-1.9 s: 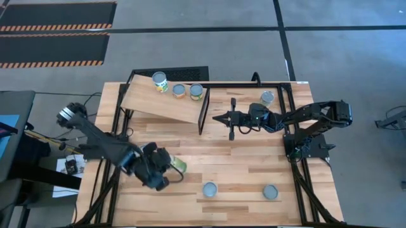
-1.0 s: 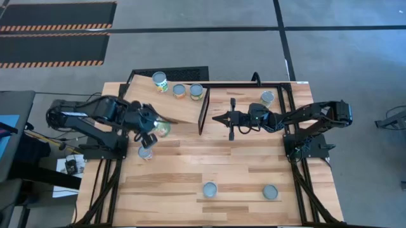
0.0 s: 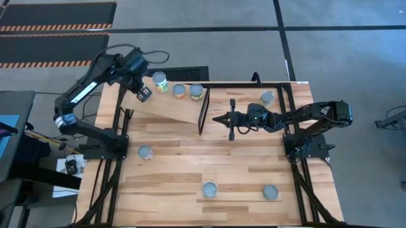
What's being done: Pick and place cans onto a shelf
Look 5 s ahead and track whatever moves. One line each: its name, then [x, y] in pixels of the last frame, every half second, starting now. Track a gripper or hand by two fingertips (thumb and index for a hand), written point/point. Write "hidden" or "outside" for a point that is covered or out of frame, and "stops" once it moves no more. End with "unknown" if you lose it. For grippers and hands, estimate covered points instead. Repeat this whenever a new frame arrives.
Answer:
robot's left gripper: [140, 87]/[140, 87] [141, 76]/[141, 76] [144, 76]/[144, 76] [144, 74]/[145, 76] [141, 72]/[142, 74] [166, 107]/[166, 108] [166, 140]/[166, 140] [153, 151]/[153, 151] [146, 152]/[149, 155] [147, 155]/[150, 159] [149, 154]/[152, 157]

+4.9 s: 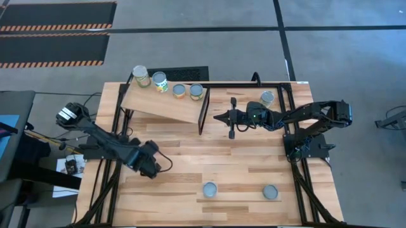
pink label can: hidden hidden [171, 135] [182, 116] [190, 105] stops
robot's left gripper: [149, 154]/[152, 158] [152, 155]/[152, 156] [162, 152]/[162, 153] [183, 114]/[183, 115] [190, 109]/[190, 109] [193, 111]/[192, 111] [192, 109]/[192, 112] [191, 110]/[191, 112] [185, 123]/[185, 123] [181, 132]/[181, 132] [178, 133]/[178, 133]
robot's right gripper: [214, 118]/[214, 117] [214, 118]/[214, 117] [214, 118]/[214, 117] [214, 118]/[214, 117] [214, 118]/[214, 117] [214, 118]/[214, 117] [214, 118]/[214, 117] [214, 118]/[214, 117] [215, 120]/[215, 120] [215, 128]/[215, 127] [251, 113]/[252, 112]

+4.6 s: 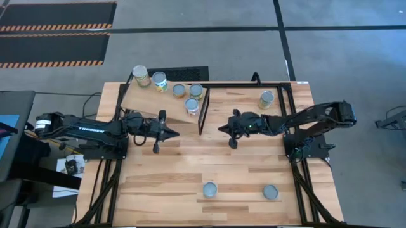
yellow and blue label can: [266, 99] hidden hidden hidden hidden [216, 151] hidden hidden hidden [188, 156] [188, 156]
human hand: outside outside outside outside outside outside outside outside [356, 70]/[362, 68] [310, 3]/[313, 2] outside
robot's left gripper: [179, 134]/[179, 134] [178, 133]/[178, 133] [178, 134]/[178, 134] [178, 134]/[178, 134] [178, 134]/[178, 134] [178, 134]/[178, 134] [178, 134]/[178, 134] [178, 134]/[178, 134] [178, 136]/[178, 136] [178, 142]/[178, 142] [178, 150]/[178, 150]
robot's right gripper: [218, 129]/[218, 129] [258, 110]/[260, 108] [262, 105]/[268, 99] [264, 103]/[267, 100] [255, 116]/[255, 116] [227, 143]/[227, 143] [194, 157]/[194, 157] [188, 160]/[188, 158] [192, 160]/[192, 155] [201, 155]/[200, 155] [215, 136]/[215, 136]

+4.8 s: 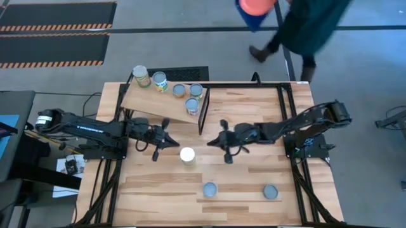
yellow and blue label can: [188, 156] [188, 156] [188, 156] [185, 152] [170, 135] [148, 106] [138, 85] [133, 88] stops
robot's left gripper: [180, 146]/[180, 146] [178, 153]/[177, 156] [185, 157]/[183, 161] [184, 158]/[184, 158] [171, 140]/[171, 140] [145, 105]/[145, 105] [141, 91]/[141, 91] [139, 87]/[139, 87] [140, 89]/[140, 89] [138, 88]/[138, 88] [135, 83]/[137, 85]
robot's right gripper: [208, 144]/[208, 144] [218, 130]/[218, 130] stops

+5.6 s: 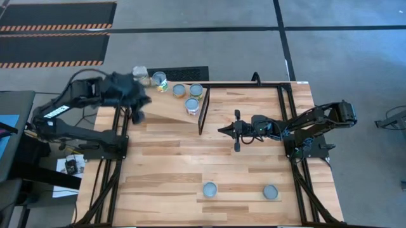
bright green label can: [210, 190] [210, 190] [210, 190] [210, 190] [210, 190] [210, 190] [208, 186] [197, 172] [169, 131] [148, 99] hidden
robot's left gripper: [151, 98]/[152, 100] [180, 140]/[180, 141] [191, 171]/[191, 171] [197, 190]/[197, 190] [204, 192]/[202, 195] [205, 190]/[202, 193] [207, 191]/[204, 194] [201, 183]/[201, 183] [167, 126]/[167, 126] [155, 96]/[155, 96] [155, 93]/[155, 93]

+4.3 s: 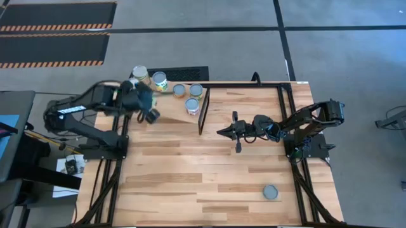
robot's left gripper: [152, 100]/[152, 100] [156, 94]/[156, 94] [155, 93]/[155, 93] [158, 94]/[158, 94] [156, 92]/[158, 93] [155, 90]/[157, 92] [158, 86]/[159, 88] [186, 127]/[186, 127] [182, 149]/[182, 149] [182, 150]/[182, 150] [182, 145]/[182, 145]
robot's right gripper: [217, 133]/[217, 133] [217, 133]/[217, 133] [217, 133]/[217, 133] [217, 133]/[217, 133] [217, 133]/[217, 133] [217, 133]/[217, 133] [217, 133]/[217, 133] [216, 132]/[216, 132] [212, 152]/[212, 151] [248, 183]/[248, 183] [273, 192]/[273, 192]

